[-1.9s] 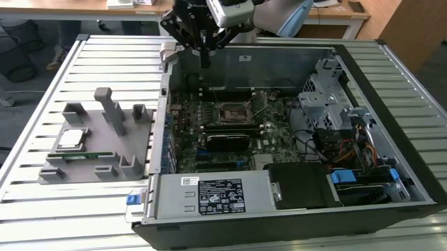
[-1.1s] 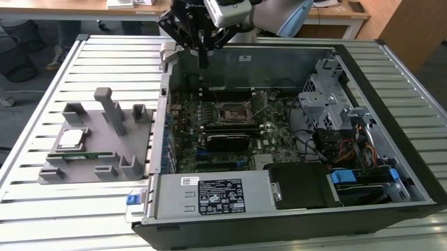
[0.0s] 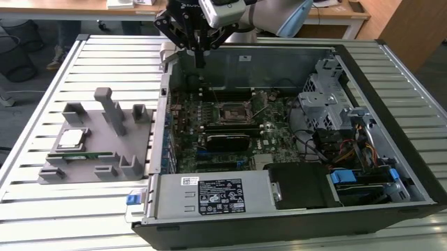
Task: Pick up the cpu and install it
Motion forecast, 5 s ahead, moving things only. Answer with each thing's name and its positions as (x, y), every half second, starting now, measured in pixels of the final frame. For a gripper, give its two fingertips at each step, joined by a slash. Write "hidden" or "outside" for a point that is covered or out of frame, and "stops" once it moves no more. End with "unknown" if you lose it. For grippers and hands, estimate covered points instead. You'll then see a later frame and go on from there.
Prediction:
gripper: (201, 69)/(201, 68) (200, 69)/(199, 69) (198, 69)/(198, 69) (197, 69)/(196, 69) (195, 69)/(195, 69) (194, 69)/(194, 69) (193, 69)/(193, 69) (192, 69)/(192, 69) stops

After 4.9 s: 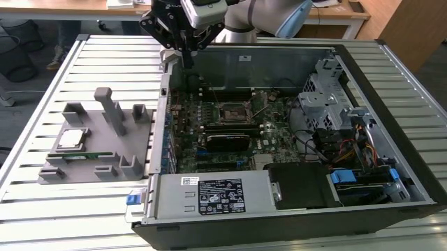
gripper: (190, 69)/(189, 69) (189, 69)/(188, 69) (188, 69)/(187, 69) (187, 69)/(187, 69) (186, 69)/(186, 69) (185, 69)/(185, 69) (184, 69)/(184, 69) (183, 69)/(182, 69) (181, 69)/(181, 69) stops

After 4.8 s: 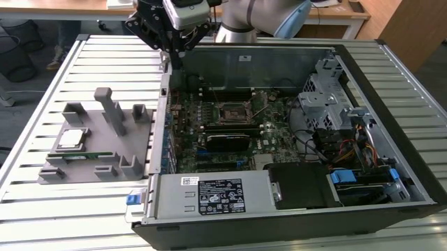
gripper: (179, 70)/(178, 70) (177, 70)/(176, 70) (175, 70)/(175, 70) (174, 70)/(173, 70) (173, 70)/(172, 70) (171, 70)/(171, 70) (170, 70)/(170, 70) (169, 71)/(168, 71) (168, 71)/(167, 71) stops

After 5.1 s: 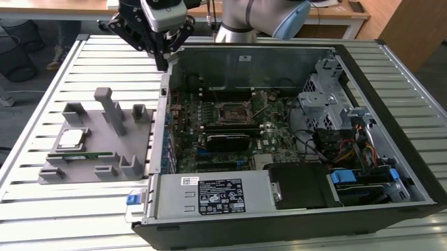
gripper: (165, 71)/(164, 71) (163, 71)/(163, 71) (161, 71)/(160, 71) (158, 71)/(158, 71) (156, 71)/(156, 71) (153, 71)/(153, 71) (151, 72)/(150, 72) (148, 72)/(148, 72) (145, 72)/(144, 72) (141, 72)/(140, 72) (137, 72)/(136, 72)

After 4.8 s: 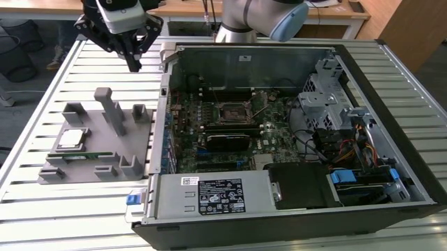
gripper: (138, 72)/(138, 72) (135, 72)/(134, 72) (131, 72)/(131, 72) (129, 72)/(128, 72) (126, 73)/(125, 72) (123, 73)/(122, 73) (120, 73)/(120, 73) (117, 73)/(116, 73) (113, 73)/(113, 73) (109, 73)/(109, 73) (105, 73)/(104, 73)

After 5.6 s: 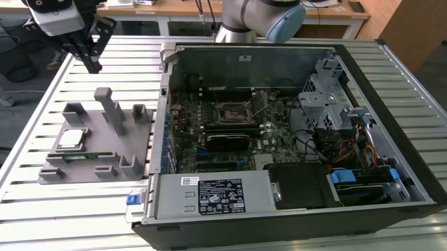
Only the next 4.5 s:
gripper: (99, 74)/(98, 74) (93, 74)/(92, 74) (88, 74)/(88, 74) (85, 75)/(84, 75) (83, 76)/(82, 76) (80, 77)/(80, 77) (75, 78)/(75, 78) (69, 79)/(68, 79) (60, 81)/(60, 81) (51, 83)/(51, 83)

